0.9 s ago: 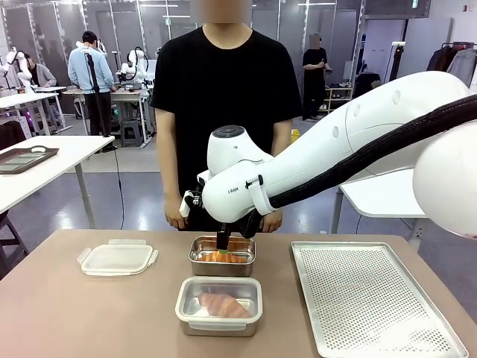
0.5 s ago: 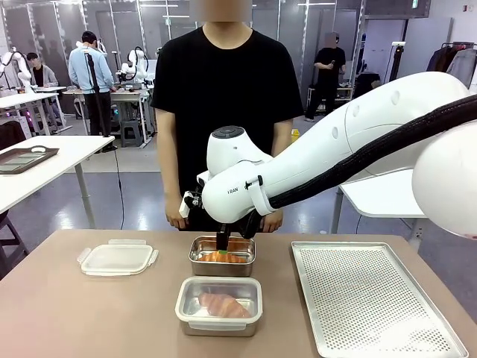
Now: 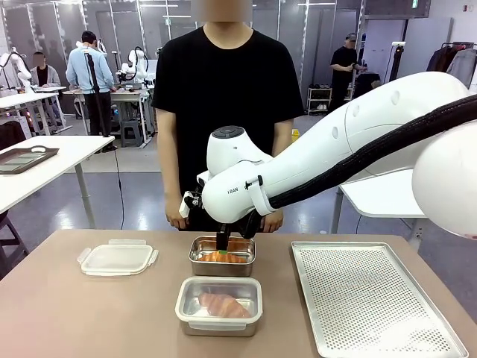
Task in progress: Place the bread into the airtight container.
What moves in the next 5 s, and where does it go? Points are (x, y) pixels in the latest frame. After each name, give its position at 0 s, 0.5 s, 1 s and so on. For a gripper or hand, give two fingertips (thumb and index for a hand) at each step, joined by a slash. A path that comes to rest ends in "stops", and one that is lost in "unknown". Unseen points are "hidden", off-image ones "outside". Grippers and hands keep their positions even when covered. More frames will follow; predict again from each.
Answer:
clear plastic lid with clips: (118, 258) (118, 258) (118, 258) (118, 258) (130, 248) (146, 237) (162, 225) (198, 236) (223, 247) stops
black gripper with green fingertips: (223, 258)/(224, 250) (222, 256)/(224, 247) (238, 213)/(238, 207) (281, 175)/(279, 169) (330, 163)/(326, 157) (378, 156)/(374, 149) (427, 149)/(421, 142) (437, 148)/(431, 140) stops
human hand on the left: (187, 223)/(183, 228) (189, 222)/(184, 228) (191, 222)/(187, 227) (198, 222)/(194, 226) (187, 212)/(182, 218) (171, 200)/(165, 208) (155, 189)/(148, 197) (172, 217)/(164, 225) (188, 241)/(178, 249) (190, 244)/(177, 253) (198, 245)/(184, 259)
human hand on the right: (262, 227)/(265, 232) (263, 227)/(267, 232) (266, 227)/(269, 232) (274, 229)/(278, 233) (268, 224)/(271, 229) (259, 217)/(259, 224) (249, 210)/(248, 219) (250, 227)/(256, 236) (251, 241)/(265, 251) (250, 241)/(265, 253) (243, 243)/(258, 257)

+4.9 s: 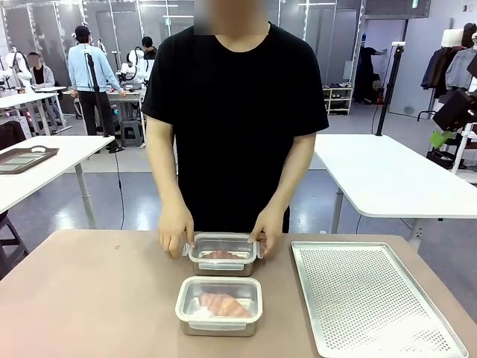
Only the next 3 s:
human hand on the left: (192, 246)/(176, 256) (220, 242)/(216, 269) (211, 240)/(201, 272) (199, 238)/(186, 269) (177, 228)/(169, 239) (172, 226)/(167, 229) (198, 228)/(194, 231)
human hand on the right: (250, 242)/(265, 255) (218, 250)/(230, 267) (233, 244)/(245, 273) (248, 236)/(259, 269) (264, 217)/(269, 229) (283, 221)/(287, 225) (297, 231)/(303, 234)

